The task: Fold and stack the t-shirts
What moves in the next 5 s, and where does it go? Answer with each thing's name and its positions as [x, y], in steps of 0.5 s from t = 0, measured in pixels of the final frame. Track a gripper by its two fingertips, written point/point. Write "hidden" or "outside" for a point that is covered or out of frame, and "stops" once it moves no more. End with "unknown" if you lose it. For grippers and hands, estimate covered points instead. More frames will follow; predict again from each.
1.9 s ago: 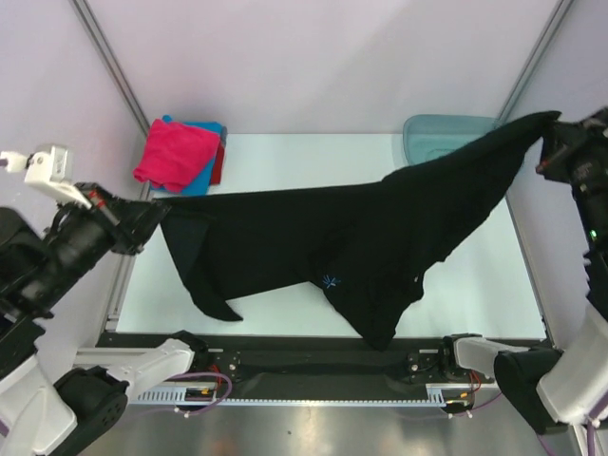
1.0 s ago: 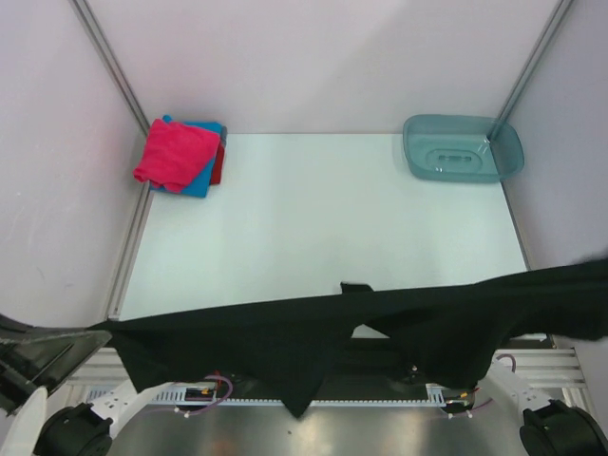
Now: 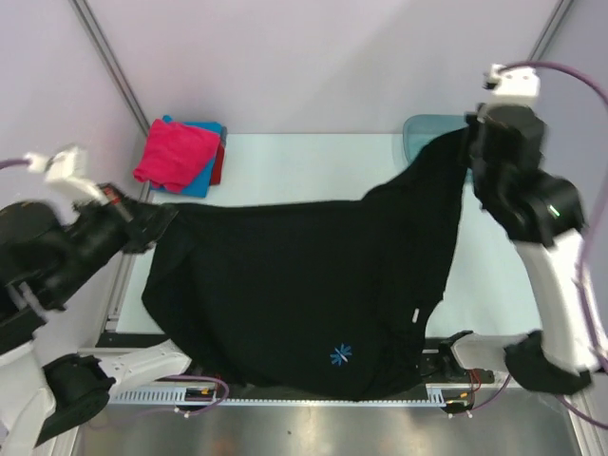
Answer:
black t-shirt with blue star print: [318, 280] [327, 269] [323, 264] [321, 248] [319, 262] [318, 270] stops
robot's left gripper: [177, 204]/[177, 204] [208, 213]/[208, 213] [231, 186]/[231, 186] [235, 156]/[235, 156] [234, 198]/[234, 198] [227, 223]/[240, 221] [229, 197]/[244, 193] [243, 203]/[258, 198] [242, 202]/[258, 196] [243, 204]/[259, 198] [244, 207]/[259, 201]
robot's right gripper: [483, 133]/[483, 133] [459, 128]/[459, 128] [434, 133]/[434, 133] [428, 112]/[428, 112] [405, 173]/[405, 173] [404, 212]/[426, 217] [390, 200]/[404, 206] [376, 222]/[388, 230] [375, 237]/[392, 246] [385, 232]/[399, 239] [391, 236]/[391, 236]

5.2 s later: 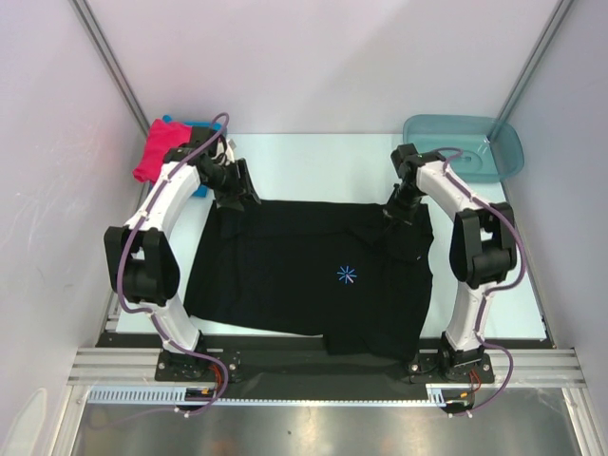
black t-shirt with blue star print: [318, 271] [318, 271] [318, 271] [318, 271] [318, 271] [318, 271] [319, 271] [321, 271] [345, 264] stops
robot's left gripper: [244, 208]/[260, 202] [246, 210]/[262, 204] [244, 206]/[260, 200] [218, 206]/[245, 200] [235, 193]/[263, 182] [241, 194]/[268, 183] [244, 206]/[270, 195] [243, 204]/[269, 194] [235, 205]/[263, 196] [252, 194]/[278, 185] [273, 210]/[298, 203]
robot's right gripper: [388, 231]/[388, 231] [369, 260]/[386, 266] [386, 201]/[402, 208] [383, 207]/[398, 213] [383, 221]/[393, 224] [366, 216]/[367, 217] [367, 232]/[367, 232] [380, 232]/[380, 232] [429, 230]/[429, 230] [377, 206]/[390, 206] [367, 176]/[382, 177]

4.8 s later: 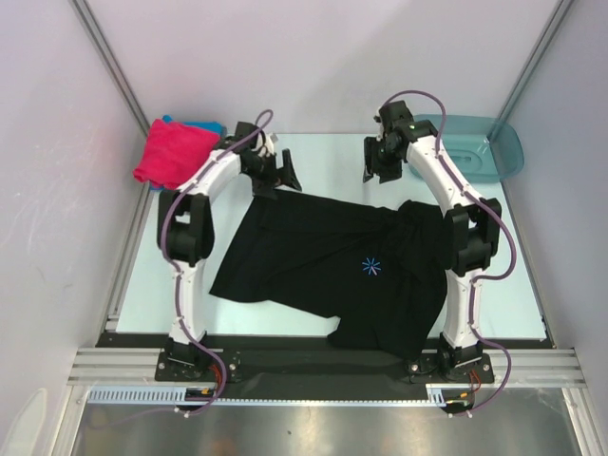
black t-shirt with blue star print: [346, 264] [346, 264] [346, 264] [345, 263] [344, 262] [344, 262] [344, 262] [344, 262] [344, 262] [342, 262] [332, 260]
robot's left gripper: [277, 197]/[300, 190] [250, 205]/[278, 198] [254, 222]/[281, 214] [271, 219]/[271, 219] [256, 198]/[256, 198] [231, 208]/[260, 203] [281, 188]/[304, 180] [283, 202]/[298, 198] [278, 206]/[278, 206] [268, 205]/[268, 205] [245, 201]/[245, 201]
robot's right gripper: [365, 180]/[380, 181] [367, 178]/[382, 179] [368, 180]/[381, 181] [371, 183]/[383, 184] [372, 186]/[384, 187] [374, 188]/[386, 189] [380, 187]/[392, 188] [383, 185]/[393, 186] [387, 185]/[398, 185] [393, 185]/[404, 186] [402, 192]/[413, 192]

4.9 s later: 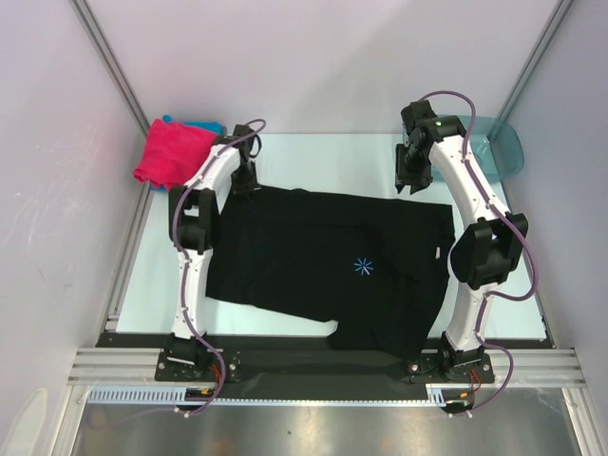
black t-shirt with blue star print: [333, 260] [325, 260] [321, 259] [322, 259] [322, 258] [329, 254] stops
robot's left gripper: [249, 201]/[249, 201] [236, 201]/[236, 201] [227, 201]/[227, 201] [228, 201]/[228, 201] [238, 202]/[238, 202] [246, 204]/[246, 204] [241, 195]/[241, 195] [229, 194]/[229, 194] [264, 179]/[264, 179] [276, 181]/[276, 181] [275, 181]/[275, 181]
robot's right gripper: [401, 191]/[412, 192] [409, 200]/[419, 201] [414, 223]/[414, 223] [398, 227]/[398, 227] [404, 226]/[404, 226] [416, 211]/[416, 211] [415, 210]/[415, 210] [390, 205]/[400, 204] [386, 210]/[395, 210] [372, 231]/[380, 230] [365, 236]/[374, 234]

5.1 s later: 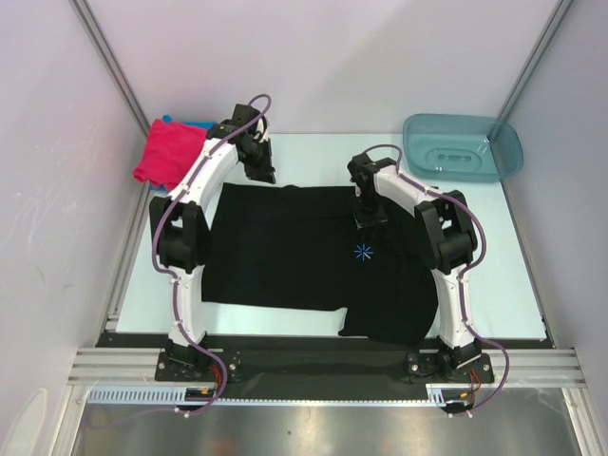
robot's left gripper: [274, 181]/[274, 181] [274, 182]/[274, 182] [275, 186]/[275, 186] [279, 187]/[279, 187] [267, 204]/[273, 203] [254, 246]/[261, 244] [244, 256]/[253, 254] [245, 244]/[253, 242] [240, 239]/[246, 238] [238, 242]/[244, 241] [238, 243]/[243, 242]
robot's right gripper: [363, 237]/[372, 235] [368, 237]/[368, 237] [367, 234]/[368, 233] [362, 241]/[365, 241] [378, 231]/[397, 231] [401, 284]/[421, 291] [408, 310]/[429, 320] [397, 316]/[415, 325] [376, 308]/[394, 313] [378, 317]/[398, 321] [369, 326]/[390, 327]

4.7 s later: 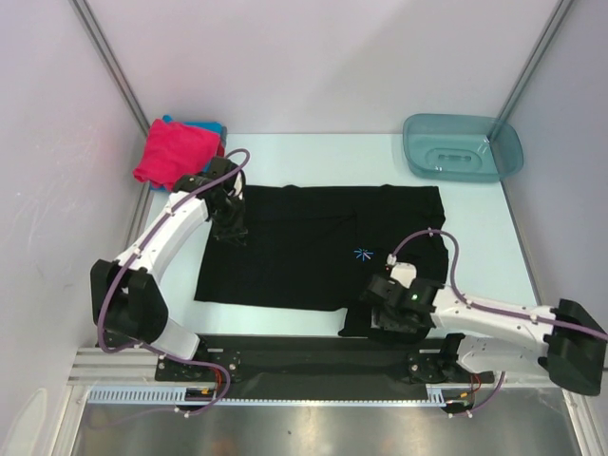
robot's right gripper: [377, 322]/[397, 324] [369, 338]/[390, 341] [376, 345]/[397, 352] [379, 332]/[399, 340] [382, 335]/[395, 341] [390, 335]/[390, 335] [386, 318]/[386, 318] [402, 284]/[402, 284] [391, 279]/[408, 285] [380, 306]/[398, 311] [385, 312]/[393, 315]

